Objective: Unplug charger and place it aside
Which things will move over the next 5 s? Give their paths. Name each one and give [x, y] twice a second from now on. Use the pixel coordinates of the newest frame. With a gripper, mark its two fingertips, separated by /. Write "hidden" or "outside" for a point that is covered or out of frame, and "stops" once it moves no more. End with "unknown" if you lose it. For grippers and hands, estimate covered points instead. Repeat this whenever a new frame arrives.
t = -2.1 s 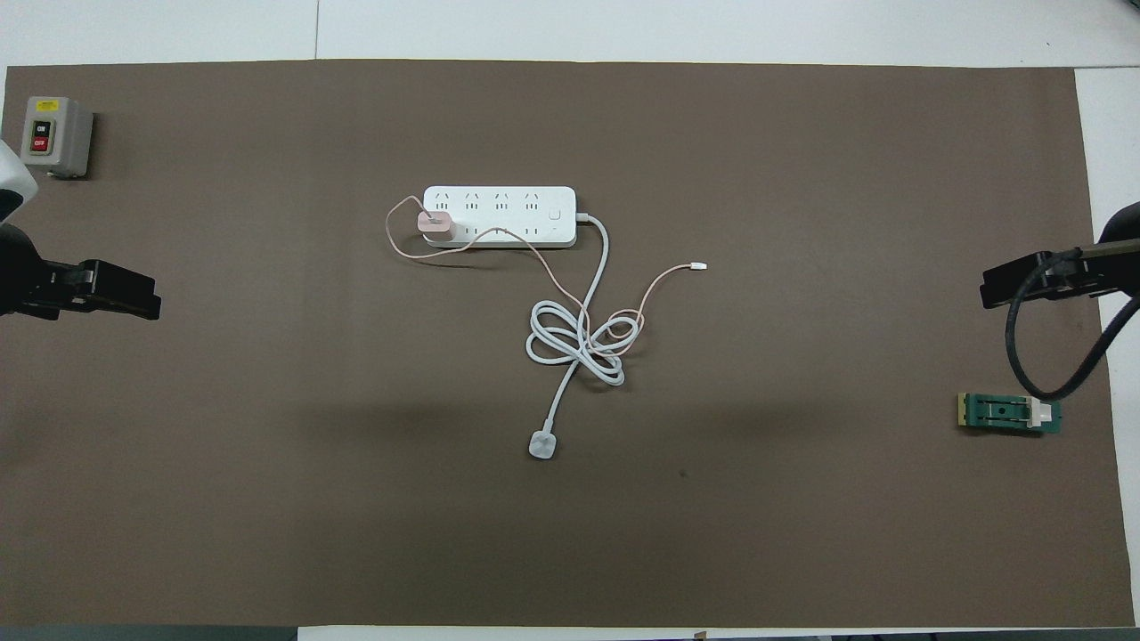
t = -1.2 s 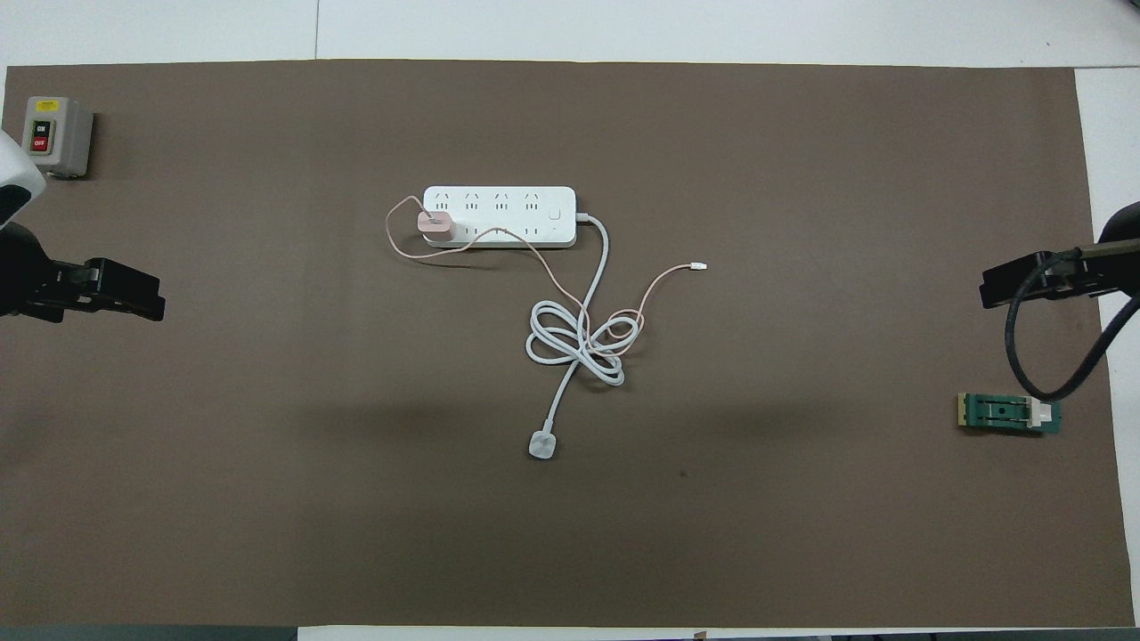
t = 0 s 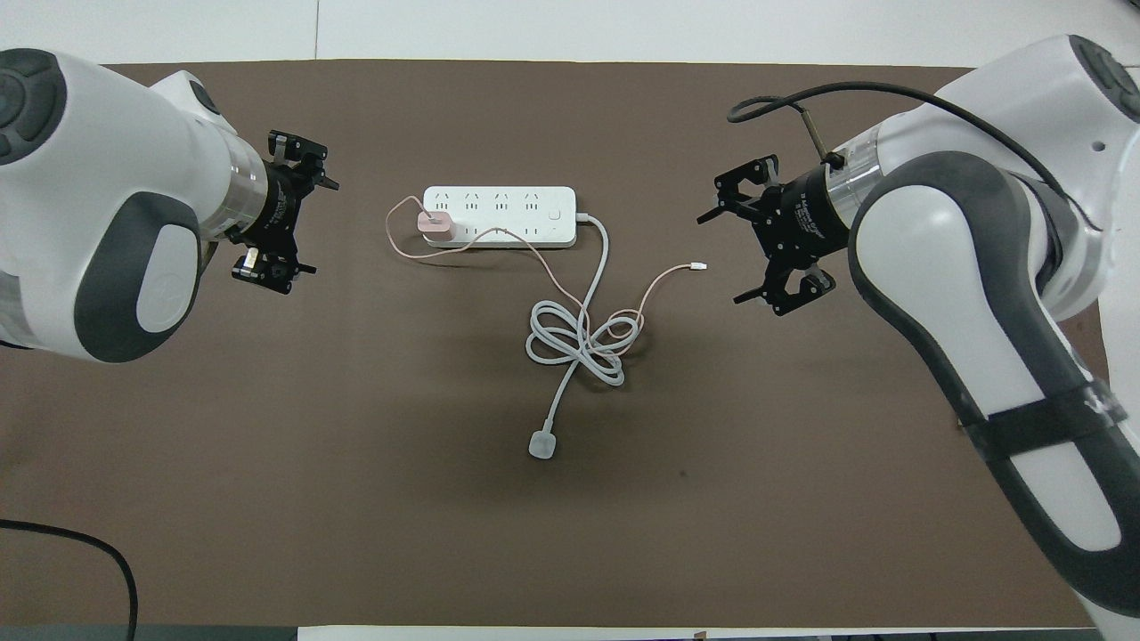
robot's left gripper: [327, 187]/[307, 264] [357, 206]/[347, 276] [384, 191]/[380, 256] [394, 175]/[398, 238] [429, 202]/[431, 260] [432, 207]/[434, 253] [434, 218]/[435, 237] stops
robot's right gripper: [739, 295]/[705, 223] [649, 257]/[636, 190] [590, 239]/[584, 177] [551, 226]/[548, 168] [533, 234]/[530, 176] [537, 239]/[532, 182] [535, 243]/[528, 185] [558, 245]/[550, 189] stops

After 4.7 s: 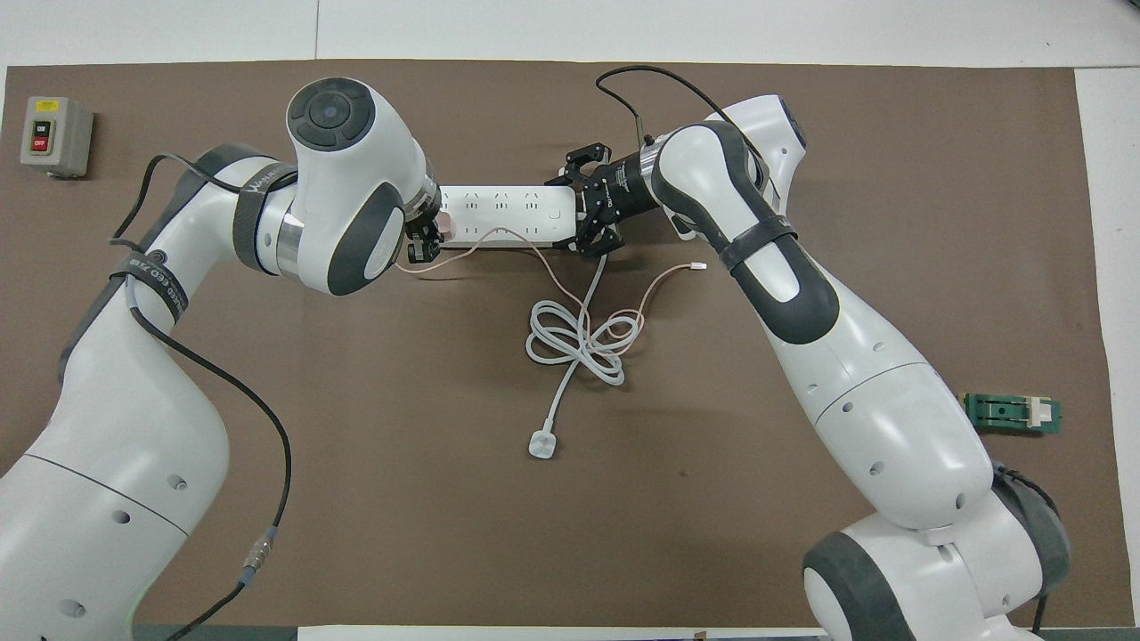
pink charger with cable: [435, 223] [413, 206] [301, 195] [178, 217] [107, 265] [145, 292] [224, 299] [249, 301] stops
robot's left gripper: [433, 217]/[434, 236] [409, 196]/[411, 216] [328, 178]/[329, 199] [170, 204]/[162, 227] [120, 265]/[99, 281] [122, 300]/[98, 307] [139, 290]/[65, 308] [124, 275]/[40, 293] [87, 297]/outside [84, 314]/outside [80, 310]/outside
robot's right gripper: [554, 244]/[547, 191] [554, 244]/[546, 191] [552, 245]/[545, 189] [543, 242]/[536, 184] [596, 211]/[585, 147] [702, 212]/[676, 143] [861, 211]/[806, 154] [994, 194]/[916, 165] [1089, 174]/[994, 170] outside/[1043, 221] outside/[1049, 284]

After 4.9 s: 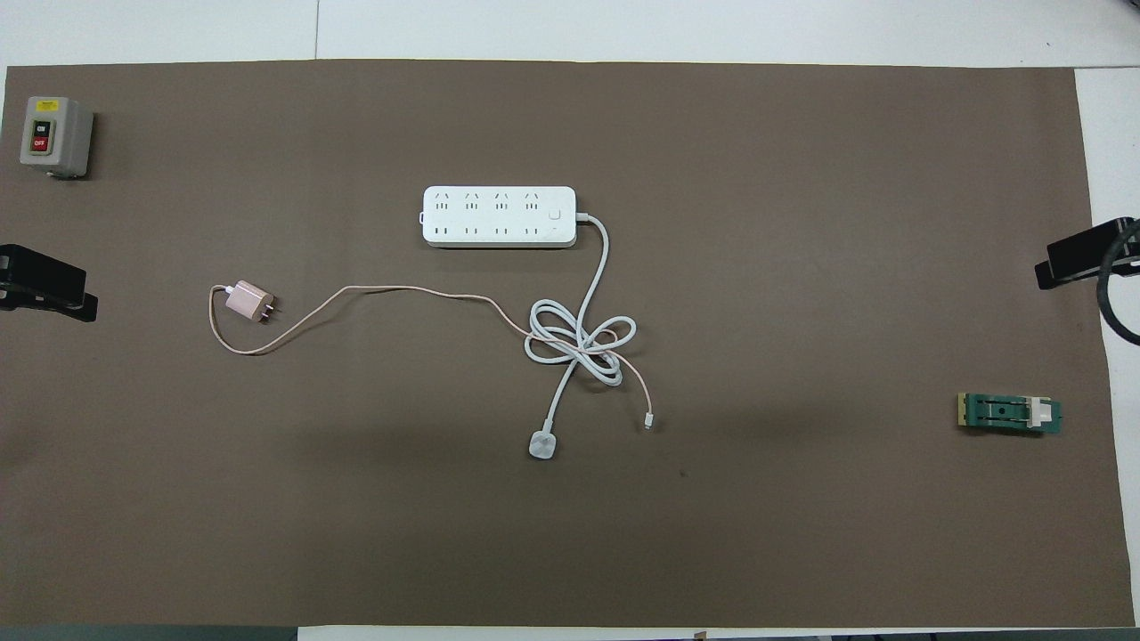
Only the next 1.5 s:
robot's left gripper: [84, 310]/outside [73, 313]/outside [105, 303]/[3, 311] [127, 298]/[30, 305]

